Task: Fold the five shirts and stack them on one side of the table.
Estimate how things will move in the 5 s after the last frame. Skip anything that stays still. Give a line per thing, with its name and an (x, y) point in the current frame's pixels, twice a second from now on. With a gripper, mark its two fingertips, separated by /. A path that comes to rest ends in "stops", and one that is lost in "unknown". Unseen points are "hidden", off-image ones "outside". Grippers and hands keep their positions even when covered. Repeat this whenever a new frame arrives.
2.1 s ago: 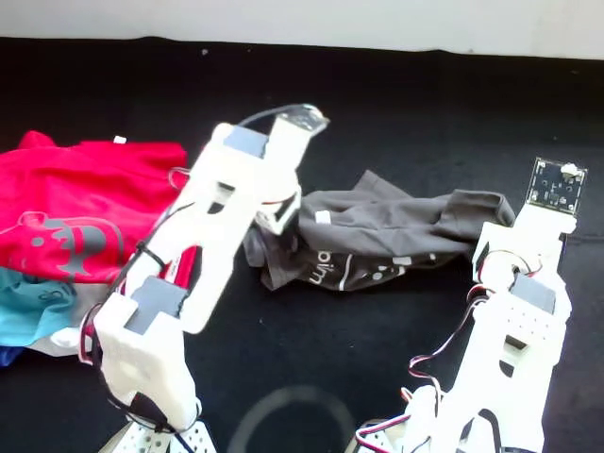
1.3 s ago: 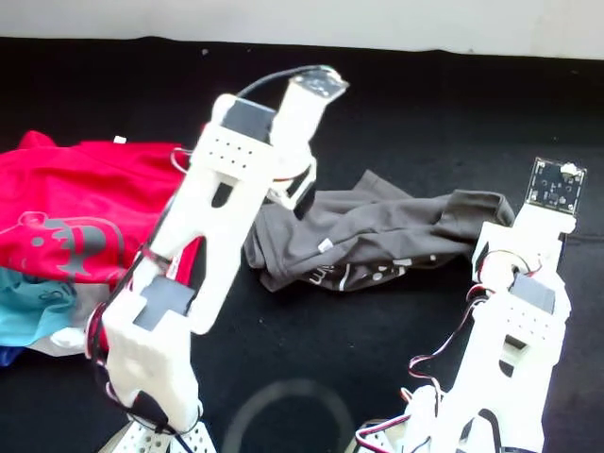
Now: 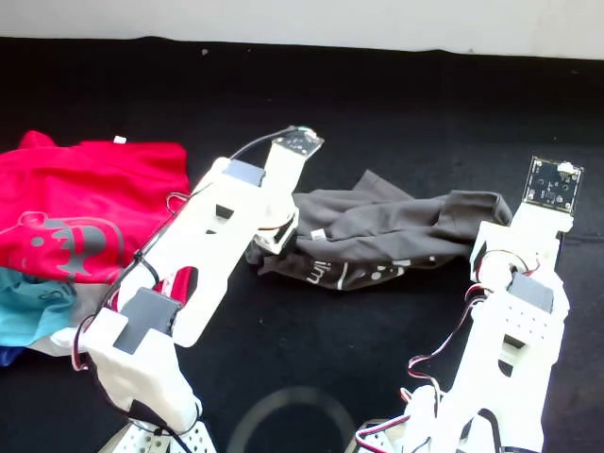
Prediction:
gray printed T-shirt: (377, 235) (377, 235) (377, 235) (386, 225) (408, 194) (432, 171) (439, 203) (440, 239) (432, 267) (420, 239) (396, 209)
left gripper: (267, 240)/(291, 253) (280, 237)/(301, 249) (284, 246)/(295, 252) (275, 218)/(281, 220) (251, 162)/(257, 165) (218, 130)/(224, 135) (186, 127)/(192, 135) (154, 173)/(157, 183) (151, 200)/(155, 210) (208, 152)/(214, 158) (226, 97)/(233, 100)
right gripper: (502, 235)/(509, 237) (500, 235)/(507, 237) (495, 233)/(502, 235) (517, 210)/(524, 212) (564, 156)/(568, 158) (602, 106)/(602, 109) outside outside outside (579, 103)/(587, 106) (557, 82)/(565, 84)

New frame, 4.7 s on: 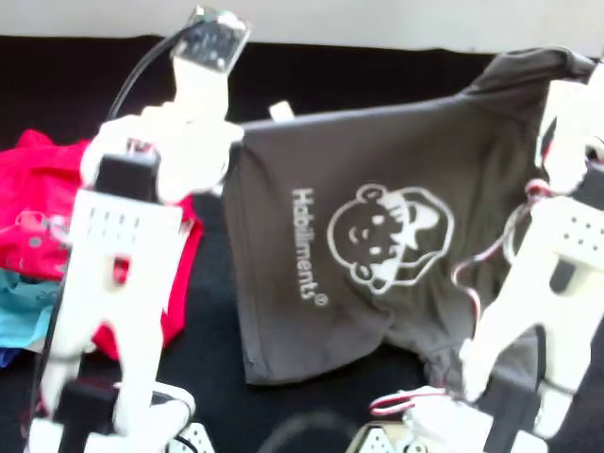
gray printed T-shirt: (411, 229) (386, 196) (380, 223) (377, 238) (380, 249) (381, 260) (381, 268) stops
left gripper: (224, 135)/(231, 139) (227, 72)/(235, 75) (235, 125)/(242, 128) (239, 155)/(246, 158) (235, 185)/(242, 188) (237, 234)/(243, 237) (243, 278)/(249, 281) (242, 274)/(250, 277) (238, 254)/(252, 258) (234, 233)/(255, 238) (233, 219)/(257, 224)
right gripper: (579, 103)/(587, 106) (543, 68)/(550, 70) (506, 123)/(512, 124) (492, 157)/(498, 159) (496, 170)/(503, 172) (497, 213)/(503, 215) (494, 270)/(502, 273) (492, 283)/(506, 286) (481, 258)/(500, 260) (469, 234)/(493, 235) (465, 214)/(491, 215)

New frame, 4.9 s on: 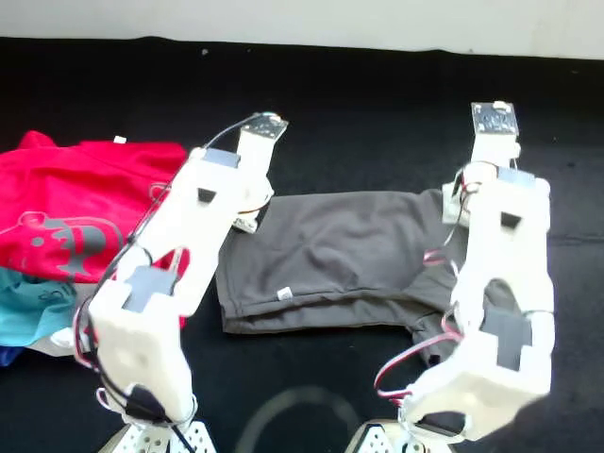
gray printed T-shirt: (379, 269) (379, 261) (379, 253) stops
left gripper: (233, 222)/(258, 227) (235, 208)/(256, 213) (237, 194)/(254, 198) (235, 224)/(250, 228) (232, 275)/(245, 280) (230, 289)/(239, 293) stops
right gripper: (462, 217)/(489, 218) (478, 202)/(498, 203) (493, 186)/(506, 189) (499, 184)/(512, 188) (491, 203)/(509, 206) (458, 263)/(478, 263) (452, 283)/(465, 281) (462, 275)/(470, 275) (471, 303)/(482, 301) (478, 310)/(493, 306) (467, 309)/(479, 306)

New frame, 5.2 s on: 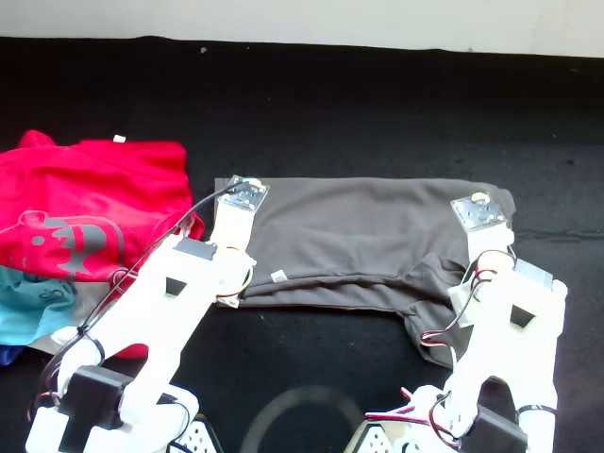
left gripper: (230, 292)/(240, 295) (230, 292)/(240, 295) (230, 292)/(240, 295) (234, 294)/(243, 298) (237, 296)/(247, 300) (241, 298)/(250, 302) (233, 294)/(243, 298) (234, 280)/(246, 285) (235, 272)/(248, 277) (235, 287)/(246, 292) (235, 290)/(245, 294)
right gripper: (469, 308)/(477, 306) (496, 309)/(503, 307) (525, 320)/(531, 318) (500, 323)/(508, 320) (476, 326)/(485, 322) (451, 328)/(462, 325) (475, 308)/(489, 304) (486, 331)/(501, 326) (492, 348)/(505, 344) (476, 347)/(485, 344) (475, 349)/(483, 347)

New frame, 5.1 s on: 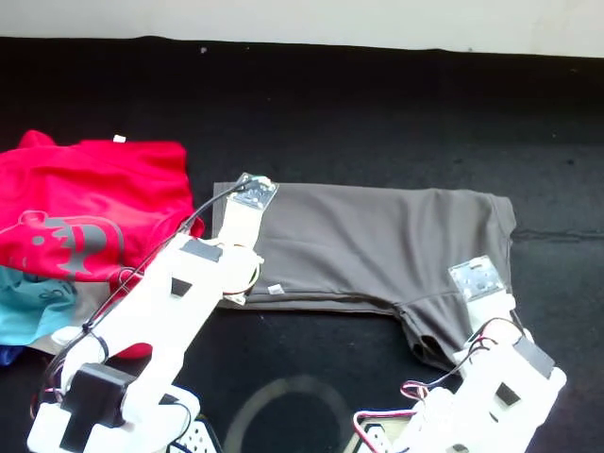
right gripper: (476, 350)/(483, 347) (477, 344)/(491, 336) (450, 367)/(470, 351) (443, 352)/(466, 334) (438, 361)/(463, 340) (446, 373)/(468, 351) (446, 374)/(467, 354) (451, 368)/(457, 363) (457, 354)/(462, 350) (476, 295)/(481, 291) (491, 247)/(497, 243)

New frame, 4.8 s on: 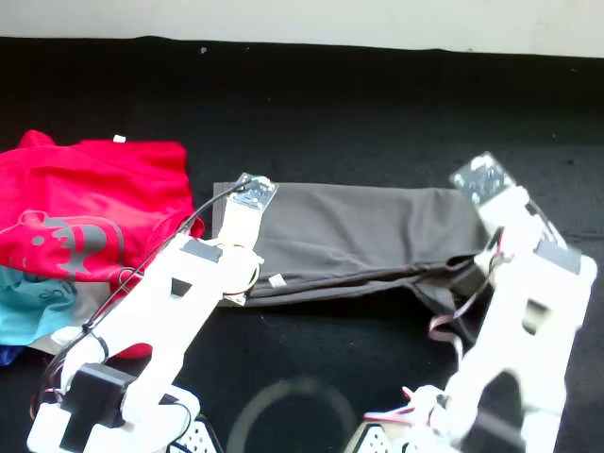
right gripper: (487, 260)/(493, 256) (496, 228)/(503, 225) (491, 221)/(502, 217) (465, 250)/(482, 241) (460, 254)/(477, 244) (470, 270)/(483, 263) (471, 283)/(482, 276) (469, 294)/(480, 287) (470, 298)/(480, 291) (482, 273)/(490, 267) (494, 248)/(501, 243)

